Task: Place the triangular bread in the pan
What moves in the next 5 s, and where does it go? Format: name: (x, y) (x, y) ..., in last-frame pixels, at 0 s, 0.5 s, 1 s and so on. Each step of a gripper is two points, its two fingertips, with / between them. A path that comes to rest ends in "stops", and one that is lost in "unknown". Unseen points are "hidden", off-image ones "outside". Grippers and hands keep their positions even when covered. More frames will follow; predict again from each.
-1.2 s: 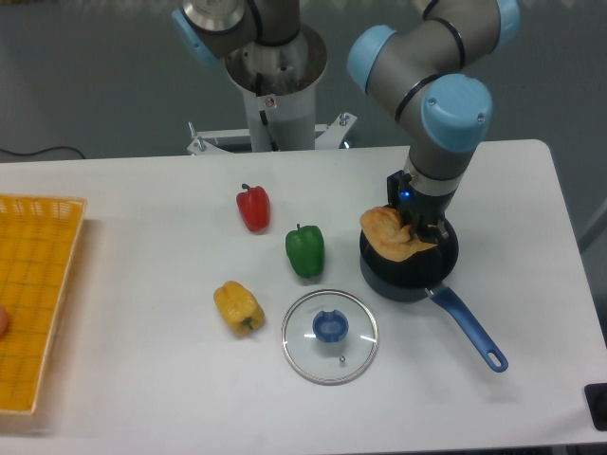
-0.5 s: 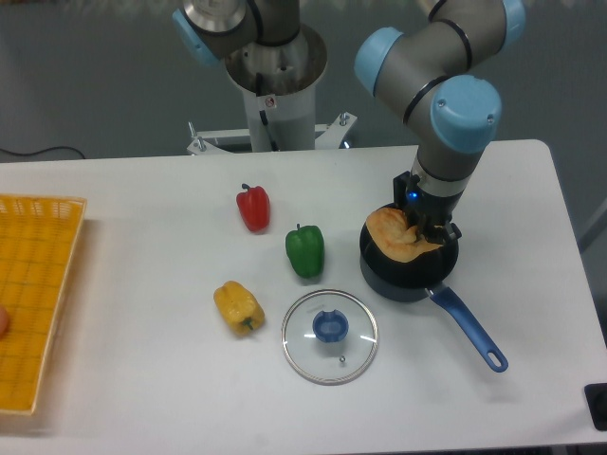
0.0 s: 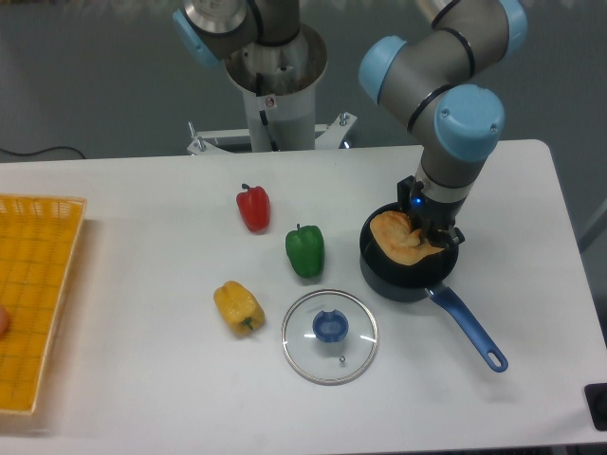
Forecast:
triangular bread: (404, 239) (409, 245) (410, 251) (410, 253) (409, 253) (408, 252) (402, 252) (403, 253) (403, 254) (402, 251) (399, 247)
gripper: (422, 241)/(416, 234) (427, 247)/(421, 239) (425, 255)/(418, 247) (425, 255)/(419, 247) (422, 256)/(416, 247) (423, 255)/(416, 246) (418, 254)/(411, 246) (418, 257)/(412, 248) (420, 257)/(413, 248) (421, 260)/(410, 244) (431, 267)/(405, 230)

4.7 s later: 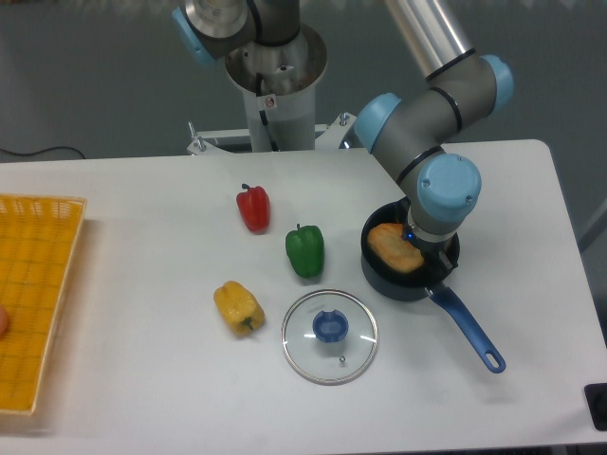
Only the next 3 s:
gripper: (428, 261)/(410, 235) (431, 268)/(404, 230) (431, 269)/(403, 230) (432, 269)/(405, 230) (431, 270)/(404, 230) (430, 271)/(403, 231) (437, 263)/(406, 223)

